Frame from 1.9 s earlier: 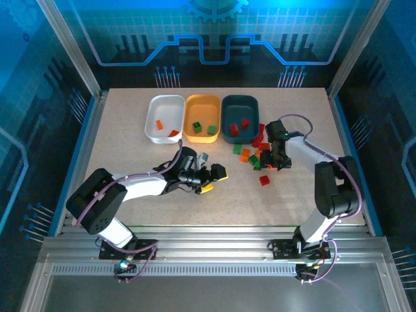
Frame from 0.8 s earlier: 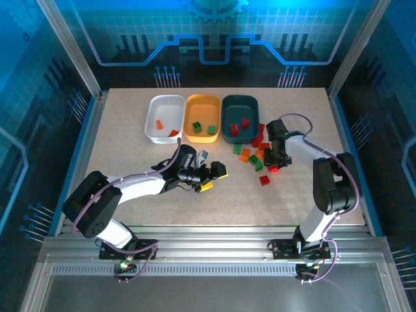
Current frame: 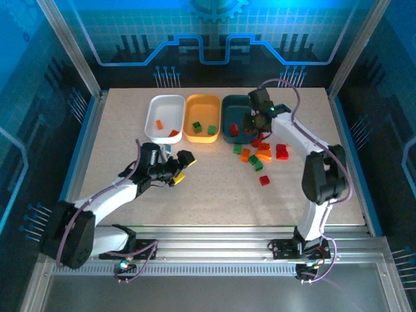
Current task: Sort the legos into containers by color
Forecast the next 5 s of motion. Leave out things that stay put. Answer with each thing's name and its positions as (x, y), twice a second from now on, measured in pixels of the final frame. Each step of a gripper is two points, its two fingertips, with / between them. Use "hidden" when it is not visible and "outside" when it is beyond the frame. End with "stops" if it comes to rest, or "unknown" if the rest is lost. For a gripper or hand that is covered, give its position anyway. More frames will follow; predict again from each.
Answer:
red lego brick: (265, 181) (265, 181) (265, 181) (265, 181) hidden hidden (237, 130) (237, 130) (237, 130) (237, 130) hidden
robot's left gripper: (185, 174)/(196, 160) (178, 178)/(190, 165) (204, 189)/(219, 181) (192, 173)/(205, 163) (168, 169)/(181, 156) (158, 171)/(170, 156) (151, 178)/(159, 161) (172, 180)/(183, 166) (194, 180)/(208, 170) (199, 182)/(212, 172) (184, 172)/(196, 160)
robot's right gripper: (248, 125)/(256, 126) (236, 116)/(250, 116) (257, 157)/(272, 157) (255, 182)/(270, 181) (260, 184)/(267, 183) (256, 157)/(263, 156) (239, 123)/(250, 123) (252, 139)/(264, 140) (254, 169)/(266, 168) (254, 167)/(261, 166) (245, 156)/(251, 155)

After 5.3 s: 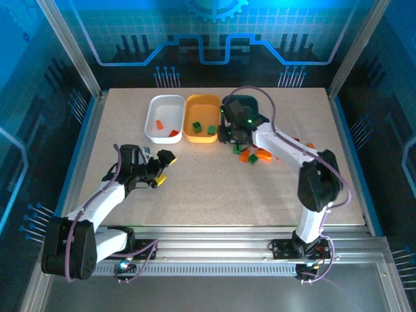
green lego brick: (253, 159) (253, 159) (253, 159) (253, 159) (253, 159) (257, 162) (263, 166) hidden hidden hidden (196, 132)
robot's left gripper: (166, 175)/(175, 159) (168, 180)/(178, 164) (177, 181)/(188, 169) (194, 187)/(207, 177) (194, 185)/(207, 175) (193, 186)/(207, 176) (194, 187)/(208, 177) (166, 171)/(178, 158) (162, 175)/(168, 157) (166, 177)/(173, 161) (214, 160)/(231, 159)
robot's right gripper: (223, 135)/(229, 134) (202, 121)/(213, 120) (231, 143)/(238, 142) (252, 156)/(263, 158) (248, 153)/(259, 157) (258, 164)/(268, 168) (261, 161)/(269, 164) (261, 159)/(267, 161) (214, 126)/(220, 126) (200, 118)/(213, 117) (265, 155)/(274, 159)

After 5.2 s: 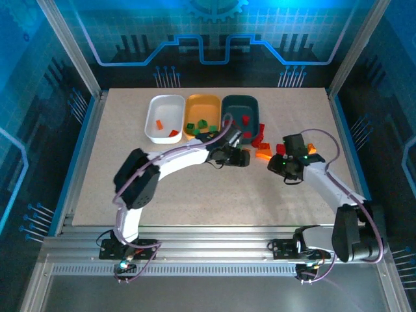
orange lego brick: (244, 155) hidden hidden hidden hidden (170, 121) (172, 124) stops
robot's left gripper: (230, 160)/(245, 161) (237, 160)/(251, 164) (239, 157)/(249, 161) (239, 164)/(245, 166) (194, 126)/(201, 125) (173, 118)/(179, 116) (165, 121)/(179, 117) (153, 145)/(172, 135) (154, 172)/(171, 161) (153, 164)/(171, 154) (147, 176)/(160, 161)
robot's right gripper: (272, 166)/(281, 170) (277, 170)/(286, 176) (277, 168)/(285, 174) (277, 167)/(285, 174) (271, 169)/(280, 175) (264, 167)/(275, 172) (262, 147)/(278, 153) (257, 146)/(276, 152) (256, 151)/(272, 154) (257, 151)/(270, 153) (225, 135)/(239, 135)

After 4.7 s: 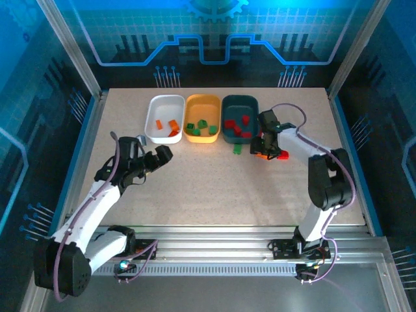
curved orange lego brick: (263, 154) hidden hidden (161, 128) stops
robot's left gripper: (152, 164)/(169, 153) (149, 187)/(161, 170) (153, 188)/(164, 171) (156, 189)/(166, 172) (182, 190)/(196, 179) (203, 182)/(218, 172) (202, 180)/(217, 169) (201, 179)/(216, 168) (199, 178)/(214, 167) (149, 165)/(158, 148) (151, 185)/(158, 165)
robot's right gripper: (255, 150)/(269, 152) (197, 131)/(210, 129) (167, 122)/(179, 118) (167, 122)/(182, 116) (254, 135)/(271, 135) (256, 151)/(272, 151) (256, 147)/(271, 147) (260, 149)/(273, 150) (264, 151)/(274, 152) (257, 146)/(267, 146) (178, 132)/(188, 128)

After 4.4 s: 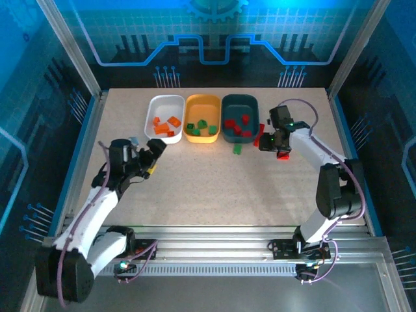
robot's left gripper: (156, 163)/(165, 146) (148, 183)/(155, 163) (157, 181)/(162, 161) (160, 177)/(165, 158) (188, 182)/(201, 169) (209, 174)/(224, 163) (207, 174)/(222, 163) (187, 167)/(200, 154) (185, 169)/(197, 156) (184, 169)/(197, 156) (182, 168)/(194, 155)
robot's right gripper: (263, 146)/(273, 147) (189, 135)/(199, 131) (168, 132)/(177, 128) (170, 127)/(185, 120) (244, 135)/(262, 134) (297, 150)/(314, 158) (300, 152)/(314, 160) (305, 146)/(316, 156) (308, 141)/(318, 151) (306, 142)/(316, 153) (308, 147)/(313, 152)

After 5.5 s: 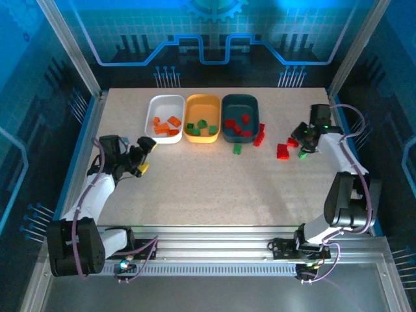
green lego brick: (302, 153) (302, 153) (302, 153) hidden hidden hidden (303, 154) (306, 156) (305, 160) (287, 151) (257, 149)
robot's left gripper: (148, 163)/(155, 145) (148, 179)/(152, 159) (150, 182)/(154, 161) (152, 181)/(156, 161) (180, 174)/(193, 162) (214, 181)/(231, 175) (215, 180)/(232, 174) (211, 175)/(228, 167) (203, 173)/(220, 164) (163, 163)/(173, 146) (160, 175)/(168, 156)
robot's right gripper: (296, 136)/(302, 141) (209, 125)/(216, 125) (170, 121)/(176, 120) (168, 124)/(181, 120) (253, 124)/(268, 126) (291, 151)/(306, 158) (295, 150)/(309, 156) (303, 152)/(311, 156) (303, 156)/(308, 159) (288, 145)/(294, 147) (215, 126)/(221, 126)

